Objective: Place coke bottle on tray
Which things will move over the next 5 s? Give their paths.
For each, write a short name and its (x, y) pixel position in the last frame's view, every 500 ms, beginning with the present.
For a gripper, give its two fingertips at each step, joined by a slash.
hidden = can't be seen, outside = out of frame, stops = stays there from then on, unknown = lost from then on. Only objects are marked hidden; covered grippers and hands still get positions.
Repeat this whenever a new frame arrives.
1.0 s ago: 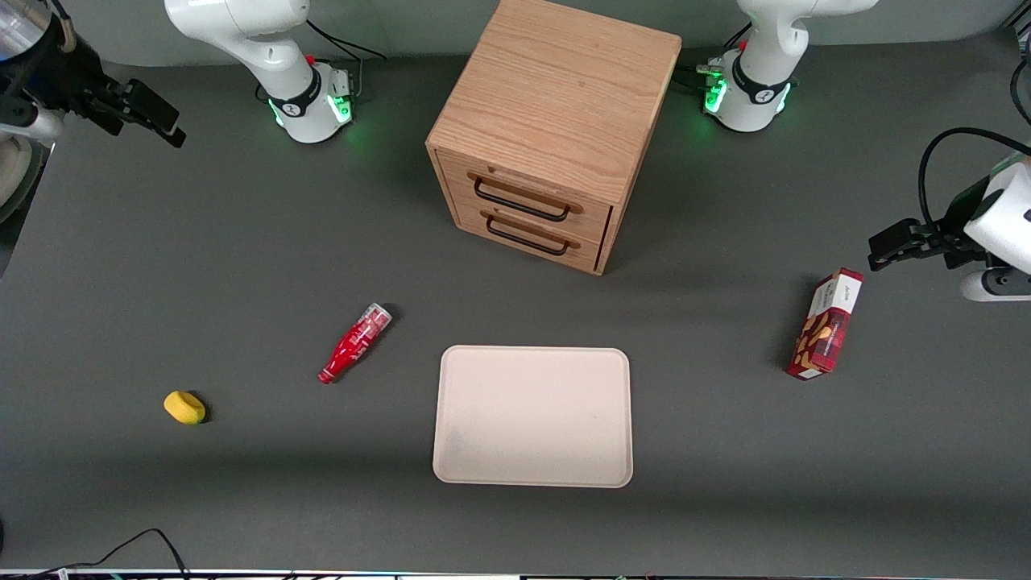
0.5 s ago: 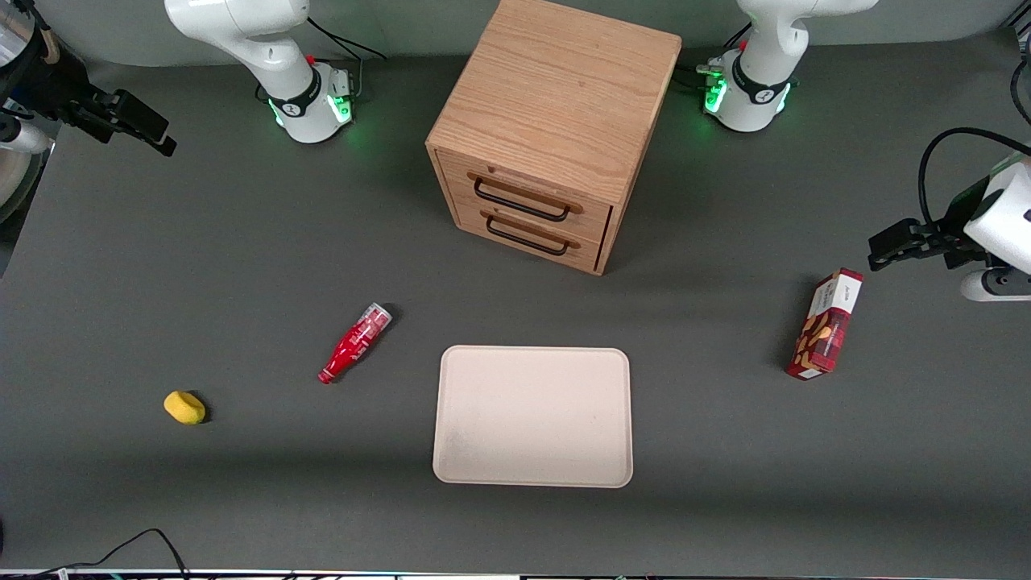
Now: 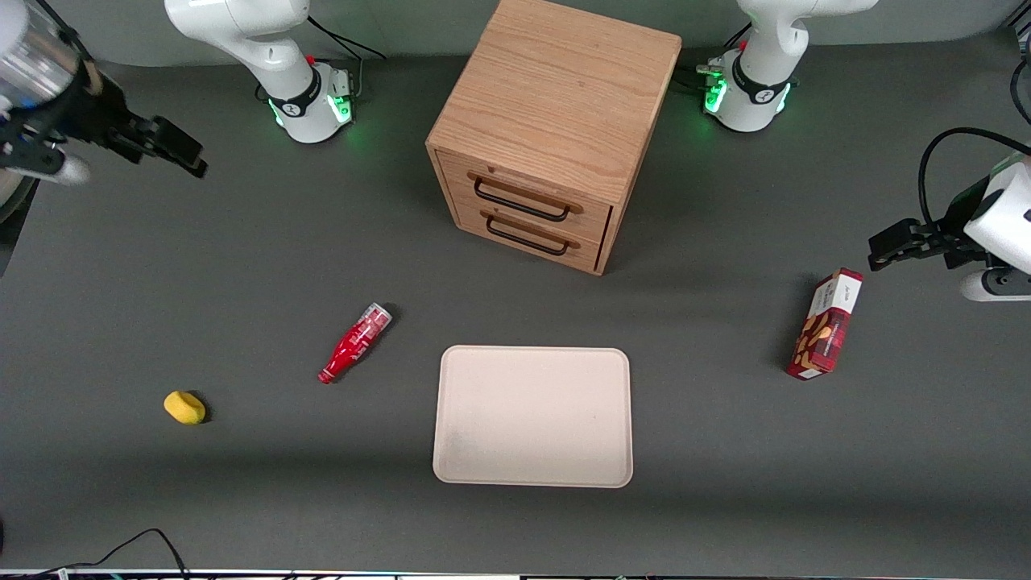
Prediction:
red coke bottle: (356, 342) (356, 342) (356, 342) (356, 342) (356, 342) (356, 342) (356, 342) (327, 312) (296, 280) (391, 329) (444, 371)
gripper: (147, 161)/(206, 174) (247, 263)/(294, 287) (310, 325)/(345, 354) (332, 336)/(363, 362) (340, 330)/(368, 357) (344, 329)/(371, 354) (352, 335)/(369, 349) (274, 308)/(300, 321) (271, 273)/(304, 280) (395, 326)/(425, 327) (438, 370)/(464, 371)

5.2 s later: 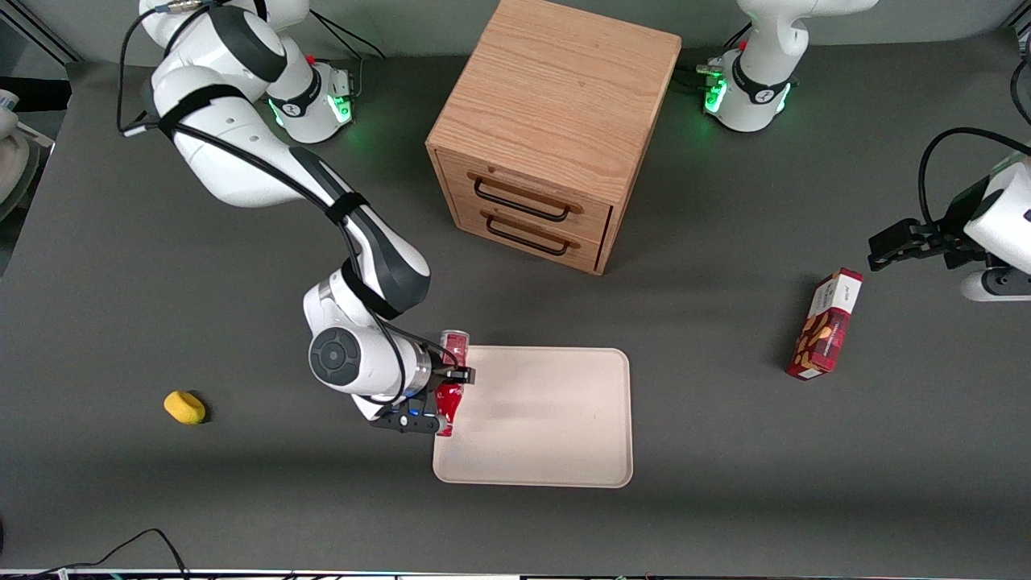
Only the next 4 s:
red coke bottle: (451, 380) (454, 385) (457, 390) (462, 393) stops
gripper: (443, 377)/(468, 379) (453, 385)/(477, 386) (449, 388)/(473, 389) (442, 390)/(480, 391) (440, 391)/(481, 392) (441, 395)/(483, 397) (391, 370)/(442, 371) (241, 275)/(304, 284) (106, 188)/(169, 203)

